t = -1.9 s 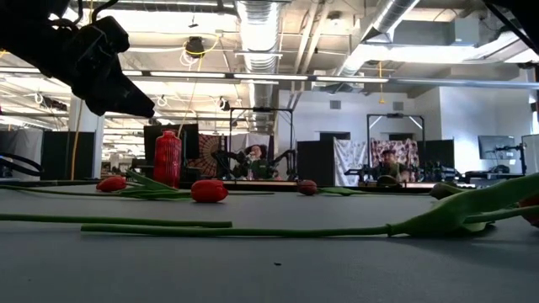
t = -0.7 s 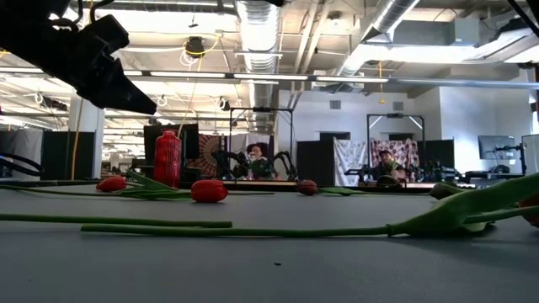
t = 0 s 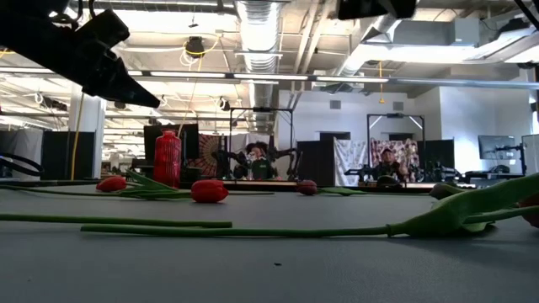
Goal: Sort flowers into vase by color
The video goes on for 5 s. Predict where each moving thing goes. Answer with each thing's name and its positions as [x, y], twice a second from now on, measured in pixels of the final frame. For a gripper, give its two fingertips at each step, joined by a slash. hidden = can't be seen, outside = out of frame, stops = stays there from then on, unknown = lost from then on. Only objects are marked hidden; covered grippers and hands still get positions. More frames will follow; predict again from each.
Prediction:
robot's left gripper: [159, 104]/[159, 103] [160, 104]/[160, 103] [160, 105]/[160, 103] [147, 116]/[140, 111] [143, 163]/[135, 163] [126, 193]/[118, 194] [114, 207]/[105, 208] [129, 193]/[129, 192] [222, 47]/[222, 47] outside outside
robot's right gripper: outside/[419, 22] [498, 41]/[473, 67] [504, 98]/[498, 111] [468, 128]/[480, 137] [452, 128]/[459, 137] [455, 129]/[457, 137] [468, 126]/[469, 137] [514, 113]/[519, 130] outside [436, 83]/[467, 109] [401, 83]/[431, 108]

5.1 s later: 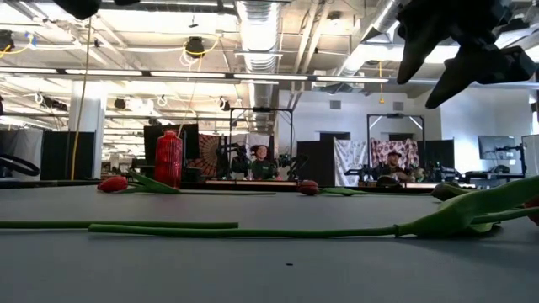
robot's right gripper: [400, 84]/[429, 109] [397, 86]/[423, 110] [386, 72]/[404, 96] [387, 57]/[402, 84] [394, 52]/[407, 80] [393, 55]/[405, 81] stops

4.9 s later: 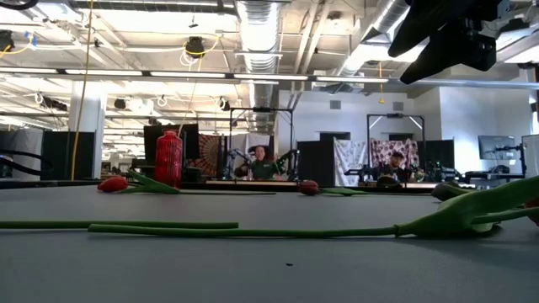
robot's right gripper: [392, 56]/[404, 82] [394, 56]/[405, 83] [395, 56]/[407, 83] [395, 56]/[406, 83] [397, 55]/[408, 82] [398, 55]/[408, 82] [402, 53]/[410, 82] [396, 43]/[404, 74] [327, 54]/[337, 76] [285, 35]/[293, 57] [225, 80]/[237, 97]

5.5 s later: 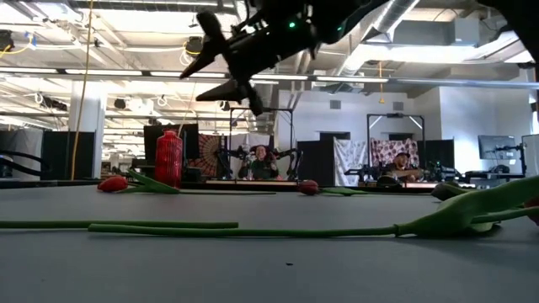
red tulip with green stem: [167, 189] [167, 189] [167, 189] [167, 189] [166, 189] [165, 189] [170, 189] [179, 189] stops
robot's right gripper: [181, 75]/[196, 98] [184, 117]/[193, 138] [221, 134]/[233, 149] [222, 178]/[230, 195] [235, 187]/[245, 196] [243, 192]/[249, 197] [247, 195]/[247, 195] [261, 133]/[262, 133] [213, 162]/[216, 165] [217, 163]/[221, 165] [231, 171]/[239, 170]

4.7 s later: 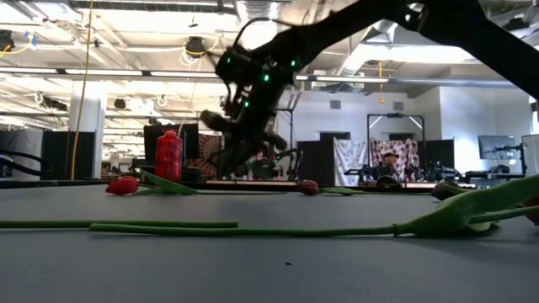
red tulip with green stem: [179, 189] [179, 189] [179, 189] [179, 189] [179, 189] [179, 189] [179, 189] [180, 190] [188, 182] [211, 140] [229, 110]
robot's right gripper: [222, 167]/[229, 169] [235, 174]/[242, 172] [249, 186]/[254, 183] [250, 195]/[255, 191] [225, 181]/[226, 176] [217, 190]/[219, 186] [214, 195]/[217, 192] [216, 196]/[216, 196] [223, 187]/[223, 187] [234, 139]/[234, 139] [254, 103]/[254, 103]

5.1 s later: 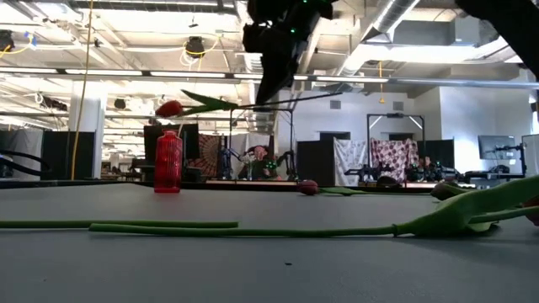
red tulip with green stem: [232, 105] [249, 83] [259, 20] [234, 3] [204, 4] [201, 4] [200, 3] [199, 3] [199, 3] hidden hidden
robot's right gripper: [258, 102]/[258, 102] [274, 95]/[274, 95] [264, 26]/[264, 26] outside outside outside outside outside outside outside outside

